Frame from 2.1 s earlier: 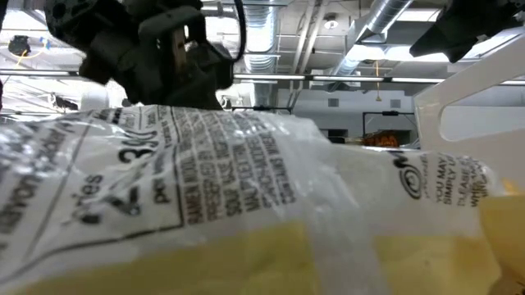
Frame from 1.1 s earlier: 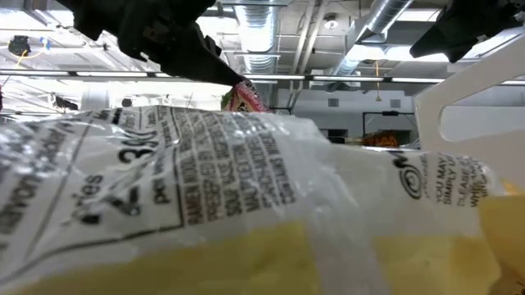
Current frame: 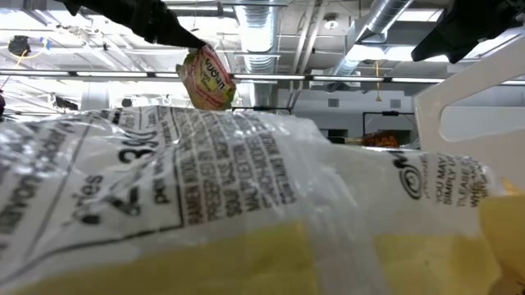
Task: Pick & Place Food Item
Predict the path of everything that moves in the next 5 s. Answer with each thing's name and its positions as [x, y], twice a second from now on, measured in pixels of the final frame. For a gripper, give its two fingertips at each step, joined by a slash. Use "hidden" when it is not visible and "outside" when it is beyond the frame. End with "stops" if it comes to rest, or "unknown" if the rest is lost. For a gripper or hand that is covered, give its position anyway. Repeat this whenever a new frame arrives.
pink ramen packet: [207, 78] [199, 86] [192, 95] [184, 103] [176, 110] [173, 119] hidden hidden hidden hidden hidden
robot's left gripper: [204, 46]/[204, 46] [194, 69]/[194, 69] [185, 77]/[185, 77] [182, 77]/[182, 77] [180, 80]/[180, 80] [179, 98]/[179, 98] [174, 108]/[174, 108] [155, 125]/[155, 125] [144, 132]/[144, 133] [143, 132]/[144, 134] [146, 131]/[147, 127]
robot's right gripper: [413, 58]/[413, 58] [413, 58]/[413, 58] [409, 73]/[409, 73] [405, 73]/[405, 73] stops

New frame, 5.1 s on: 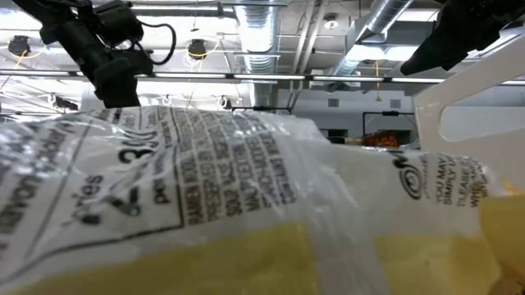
robot's left gripper: [146, 128]/[148, 124] [153, 108]/[155, 104] [152, 133]/[153, 133] [141, 139]/[142, 139] [160, 120]/[160, 120] [141, 136]/[141, 136] [140, 137]/[142, 136] [141, 135]/[146, 134] [152, 127]/[156, 127] [183, 98]/[187, 95] outside

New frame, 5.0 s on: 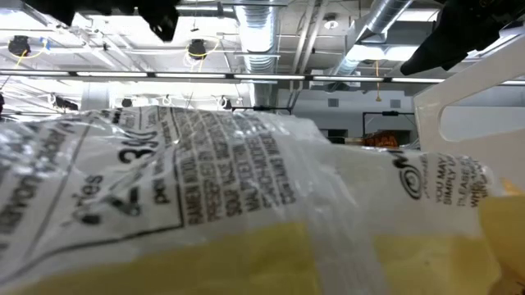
robot's left gripper: outside outside outside [134, 86]/[84, 68] [148, 69]/[98, 49] [141, 112]/[85, 104] [147, 116]/[69, 101] [145, 180]/[38, 180] [148, 213]/[68, 222] [177, 193]/[136, 197] [178, 182]/[129, 182]

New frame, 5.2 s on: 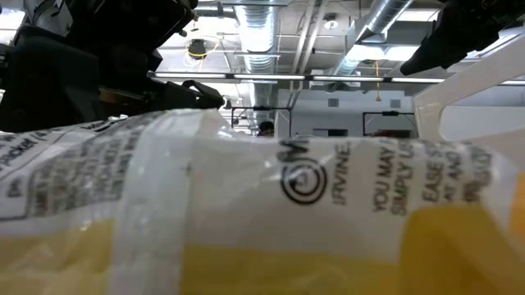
yellow ramen packet: [246, 211] [246, 211] [244, 211] [210, 203] [212, 143] [246, 67] [241, 54] [214, 66] [187, 100] [194, 113] [201, 125]
robot's left gripper: [178, 182]/[130, 182] [174, 181]/[137, 181] [165, 181]/[147, 181] [164, 178]/[164, 178] [217, 30]/[217, 30] outside [233, 18]/[233, 18] [213, 31]/[213, 31] [189, 68]/[189, 68] [198, 82]/[198, 82] [181, 112]/[181, 112]

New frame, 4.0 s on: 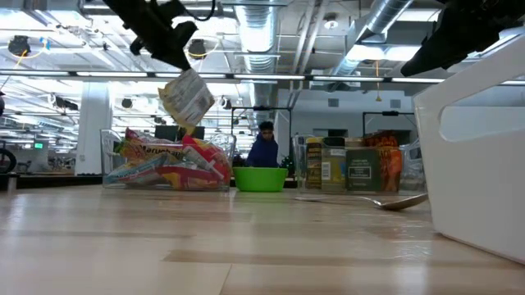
yellow ramen packet: [187, 100] [194, 113] [201, 125] [205, 136] [205, 138] [205, 138] [205, 138] [205, 138] [202, 143] stops
robot's left gripper: [189, 68]/[189, 68] [198, 82]/[198, 82] [181, 112]/[181, 112] [187, 114]/[187, 114] [185, 120]/[185, 120] [182, 120]/[189, 119] [177, 108]/[184, 106] [199, 100]/[201, 98] [197, 128]/[197, 128] [197, 130]/[197, 130] [199, 115]/[199, 115]

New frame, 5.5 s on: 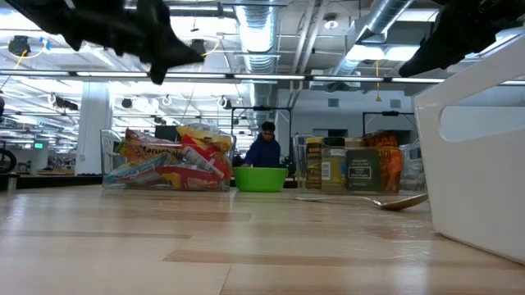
robot's left gripper: [204, 62]/[204, 62] outside [168, 20]/[168, 20] [157, 25]/[157, 24] [156, 45]/[156, 45] [158, 62]/[158, 62] [157, 70]/[157, 70] [150, 50]/[150, 50] [147, 53]/[147, 53] [147, 68]/[147, 68] [146, 74]/[146, 74]
robot's right gripper: [401, 74]/[401, 74] [401, 74]/[401, 74] [401, 74]/[401, 74] [401, 74]/[401, 74] [401, 74]/[401, 74] [402, 74]/[402, 74] [402, 74]/[402, 74] [402, 74]/[402, 74] [402, 74]/[402, 74] [391, 54]/[391, 54] [392, 54]/[392, 54]

